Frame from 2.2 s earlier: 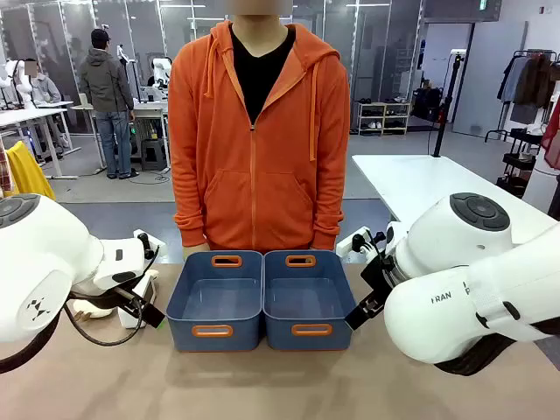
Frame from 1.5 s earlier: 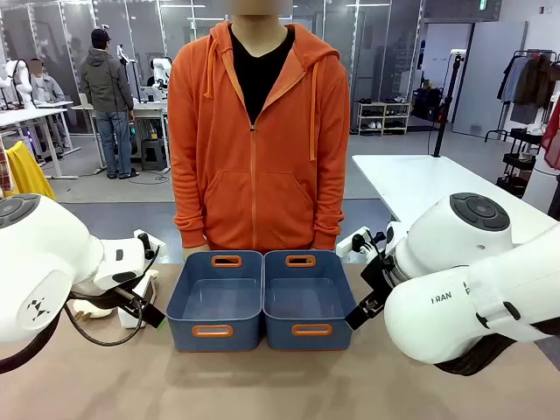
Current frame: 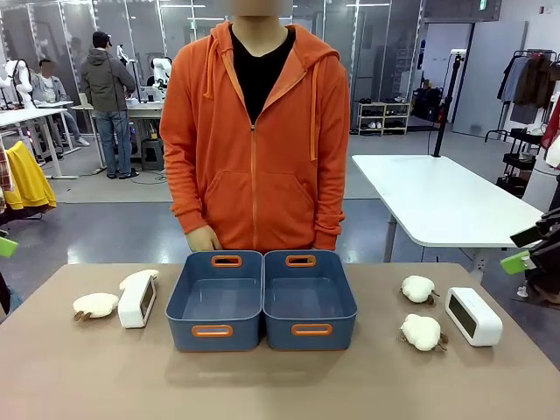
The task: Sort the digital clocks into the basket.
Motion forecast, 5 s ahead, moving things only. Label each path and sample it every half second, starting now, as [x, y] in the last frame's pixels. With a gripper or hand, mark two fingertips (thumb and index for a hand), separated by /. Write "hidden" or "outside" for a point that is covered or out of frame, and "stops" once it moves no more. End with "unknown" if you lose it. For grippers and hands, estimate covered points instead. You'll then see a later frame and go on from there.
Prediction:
white plush sheep: [139, 281] [146, 273] [153, 265] [224, 278] [295, 291] [301, 298] stops
hand on the left: [219, 249]/[211, 258] [193, 260]/[175, 266] [167, 271]/[139, 273] [230, 276]/[216, 281] [293, 281]/[293, 290] [310, 262]/[303, 277] [269, 252]/[262, 262] [255, 260]/[248, 270] [249, 268]/[243, 278] [270, 255]/[263, 265] [258, 250]/[253, 259]
hand on the right: [313, 265]/[319, 276] [317, 263]/[323, 274] [320, 262]/[327, 272] [333, 259]/[339, 267] [346, 256]/[350, 263] [335, 245]/[336, 253] [331, 241]/[334, 250] [339, 246]/[342, 254] [350, 253]/[353, 260] [359, 253]/[361, 260] [395, 282]/[412, 297]
robot's right gripper: [513, 244]/[504, 266] [509, 244]/[500, 266] [509, 245]/[500, 266] [509, 245]/[500, 266] [510, 244]/[500, 265] [518, 253]/[496, 266] [504, 279]/[469, 284] [503, 292]/[467, 295] [493, 309]/[457, 310] [484, 328]/[456, 328] [483, 325]/[459, 324]

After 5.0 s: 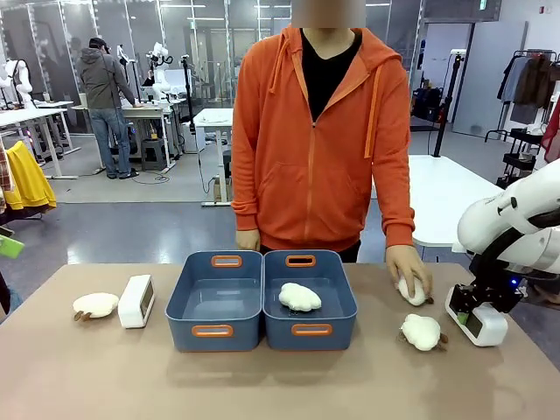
white digital clock: [476, 315] [476, 315] [477, 315] [488, 310] [492, 286] [428, 248] [313, 241] [232, 267] [213, 289] [212, 302] [210, 301]
white plush sheep: [413, 290] [371, 294] [329, 298] [305, 301] [313, 308] [323, 321] stops
hand on the left: [258, 250]/[253, 259] [243, 252]/[237, 261] [228, 254]/[222, 263] [216, 260]/[210, 270] [214, 269]/[208, 279] [218, 269]/[212, 279] [227, 263]/[221, 272] [243, 254]/[237, 264] [249, 255]/[243, 264] [237, 254]/[230, 264] [212, 254]/[204, 263]
hand on the right: [395, 282]/[412, 297] [352, 285]/[366, 300] [309, 289]/[320, 304] [299, 263]/[302, 277] [325, 224]/[322, 236] [329, 232]/[333, 241] [337, 241]/[339, 250] [343, 255]/[346, 263] [343, 261]/[348, 271] [335, 264]/[341, 274] [314, 265]/[320, 275]
robot's right gripper: [483, 325]/[459, 324] [483, 325]/[460, 324] [483, 325]/[459, 324] [487, 323]/[464, 323] [510, 299]/[493, 305] [430, 245]/[422, 255] [298, 226]/[287, 242] [237, 273]/[226, 292] [215, 281]/[205, 298] [220, 280]/[205, 304] [227, 272]/[211, 298]

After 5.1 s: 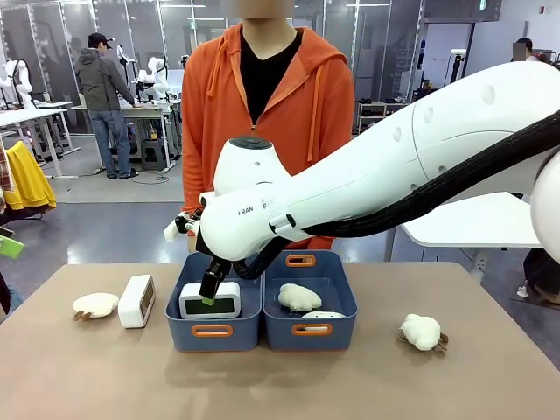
white plush sheep: [95, 305] [95, 305] [96, 305] [103, 298] [117, 279] [143, 240] [266, 249] [317, 284] [321, 293] stops
hand on the left: [207, 254]/[199, 263] [135, 259]/[128, 264] [89, 274]/[74, 286] [111, 289]/[85, 306] [126, 276]/[103, 283] [152, 234]/[126, 239] [268, 237]/[258, 252] [312, 278]/[320, 289] [298, 253]/[296, 259] [234, 254]/[226, 262] [222, 265]/[215, 275]
hand on the right: [310, 265]/[316, 276] [301, 263]/[307, 274] [299, 259]/[305, 269] [300, 258]/[306, 268] [307, 264]/[314, 274] [326, 268]/[332, 278] [339, 266]/[345, 276] [352, 261]/[358, 270] [345, 258]/[350, 266] [338, 251]/[343, 259] [338, 248]/[343, 258]
robot's left gripper: [19, 252]/[10, 238] [19, 252]/[10, 238] [19, 252]/[10, 238] [19, 252]/[10, 238] [19, 252]/[10, 238] [19, 252]/[10, 238] [19, 252]/[10, 238] [67, 266]/[39, 259] [138, 276]/[100, 277] [149, 293]/[112, 294] [148, 314]/[117, 316]
robot's right gripper: [225, 274]/[209, 301] [222, 275]/[206, 301] [235, 256]/[218, 279] [327, 229]/[307, 240] [457, 254]/[430, 262] [469, 260]/[445, 273] [478, 262]/[452, 273] stops

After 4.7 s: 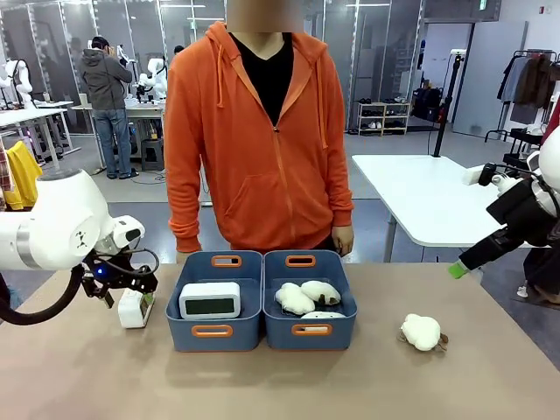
white digital clock: [137, 301] [133, 302] [129, 289] [122, 244] [176, 253] [209, 268] [214, 273] stops
white plush sheep: [423, 333] [423, 333] [423, 333] [423, 333] [423, 333] [414, 320] [377, 276] [333, 254] [316, 284] [313, 298] [315, 299]
hand on the left: [198, 266]/[190, 276] [239, 264]/[232, 275] [236, 254]/[229, 264] [240, 246]/[235, 254] [241, 242]/[236, 250] [242, 243]/[236, 251] [241, 249]/[235, 257] [235, 252]/[229, 261] [225, 252]/[219, 261] [222, 259]/[215, 269] [228, 262]/[221, 271]
hand on the right: [336, 247]/[341, 255] [339, 249]/[344, 260] [371, 249]/[375, 259] [400, 273]/[412, 285] [388, 304]/[419, 324] [389, 312]/[414, 327] [363, 275]/[375, 284] [318, 247]/[328, 262] [296, 270]/[304, 289] [337, 241]/[343, 257] [364, 227]/[368, 240]
robot's left gripper: [149, 303]/[113, 305] [148, 315]/[121, 316] [148, 305]/[125, 305] [125, 254]/[109, 249] [183, 273]/[173, 263] [218, 288]/[203, 277] [218, 284]/[199, 272] [213, 271]/[190, 259] [142, 266]/[130, 254] [87, 279]/[80, 264] [12, 259]/[4, 247]

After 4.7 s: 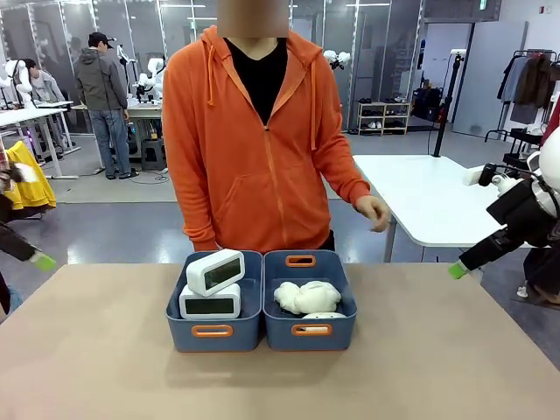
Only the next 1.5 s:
hand on the left: [222, 264]/[215, 274] [231, 260]/[224, 270] [240, 256]/[233, 265] [245, 253]/[239, 262]
hand on the right: [371, 216]/[375, 229] [359, 235]/[364, 247] [346, 254]/[352, 265] [339, 265]/[345, 276]
robot's left gripper: [52, 269]/[40, 256] [14, 263]/[9, 249] stops

